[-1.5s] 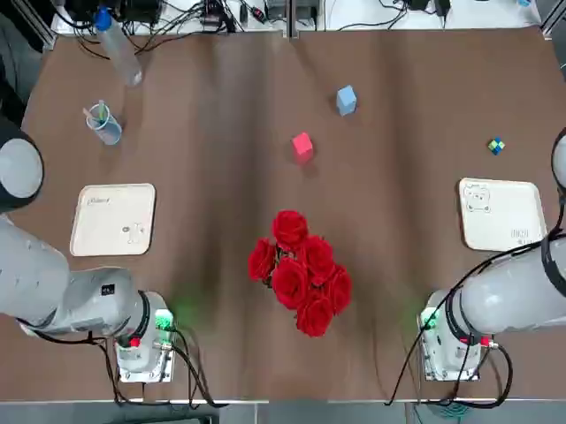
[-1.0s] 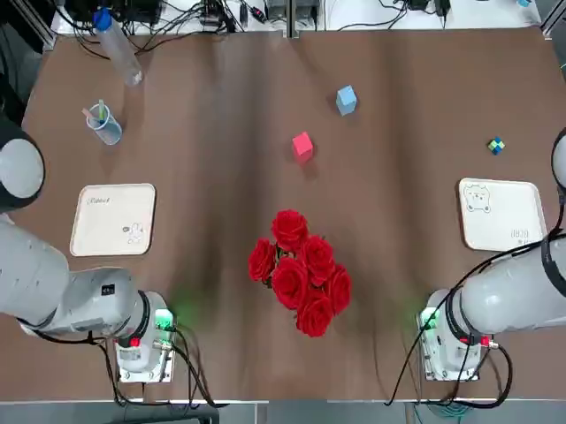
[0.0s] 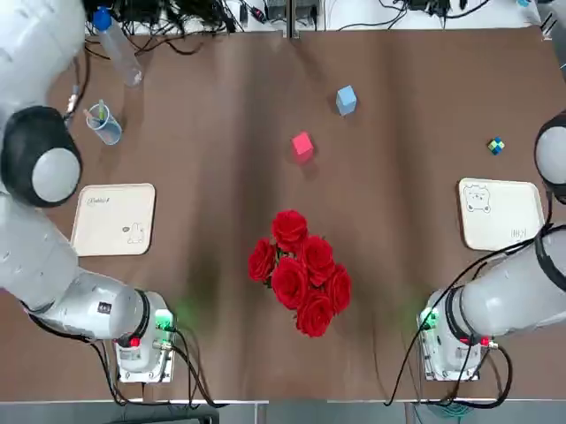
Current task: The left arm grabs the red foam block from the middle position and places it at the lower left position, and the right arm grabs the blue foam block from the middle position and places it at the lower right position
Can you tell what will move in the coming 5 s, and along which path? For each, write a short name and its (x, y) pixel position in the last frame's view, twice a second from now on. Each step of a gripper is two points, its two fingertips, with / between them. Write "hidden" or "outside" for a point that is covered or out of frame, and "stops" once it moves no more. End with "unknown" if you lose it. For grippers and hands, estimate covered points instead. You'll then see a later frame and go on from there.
red foam block: (302, 148) (302, 148) (302, 148) (302, 148) (302, 148) (302, 148) (302, 148) (302, 149) (285, 133) (263, 113) (236, 93)
left gripper: outside outside (269, 103)/(295, 92) (274, 114)/(300, 102) (281, 131)/(307, 120) (289, 148)/(314, 137) (291, 150)/(314, 140) (292, 152)/(313, 143) (276, 137)/(295, 127) (255, 118)/(273, 107) (228, 99)/(245, 87)
right gripper: outside outside (397, 58)/(418, 55) (389, 62)/(410, 59) (374, 69)/(395, 66) (360, 75)/(380, 73) (343, 81)/(363, 80) (338, 85)/(358, 83) (338, 89)/(357, 87) (338, 93)/(356, 91) (338, 97)/(356, 95)

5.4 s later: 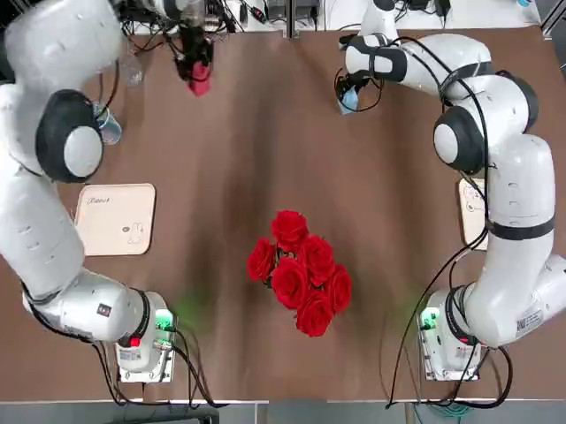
red foam block: (199, 79) (149, 95) (120, 132) (121, 170) (132, 201) (134, 210) stops
blue foam block: (348, 100) (352, 99) (381, 75) (432, 59) (468, 56) (490, 77) (509, 101) (511, 135) (515, 163) (521, 185) (526, 193)
left gripper: (190, 83)/(208, 72) (140, 101)/(156, 87) (113, 139)/(125, 122) (118, 177)/(125, 160) (129, 210)/(135, 191) (132, 219)/(138, 199) (131, 221)/(139, 200) (124, 199)/(134, 176) (113, 141)/(122, 117) (106, 87)/(121, 62) (96, 58)/(115, 35)
right gripper: (340, 98)/(356, 95) (345, 96)/(361, 92) (373, 70)/(390, 65) (424, 53)/(443, 48) (459, 51)/(479, 44) (482, 72)/(502, 64) (500, 96)/(520, 88) (502, 130)/(522, 123) (507, 159)/(526, 153) (514, 182)/(532, 175) (520, 190)/(537, 182)

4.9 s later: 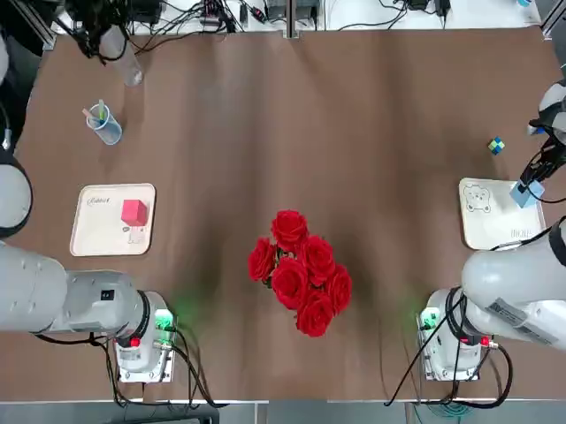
blue foam block: (526, 193) (526, 193) (524, 196) (520, 201) stops
right gripper: (520, 190)/(537, 182) (520, 191)/(537, 183) (518, 194)/(535, 186) (514, 199)/(531, 190) (521, 180)/(538, 172) (532, 155)/(548, 149) (511, 90)/(534, 82) (487, 31)/(517, 23) outside (475, 9)/(508, 6) outside

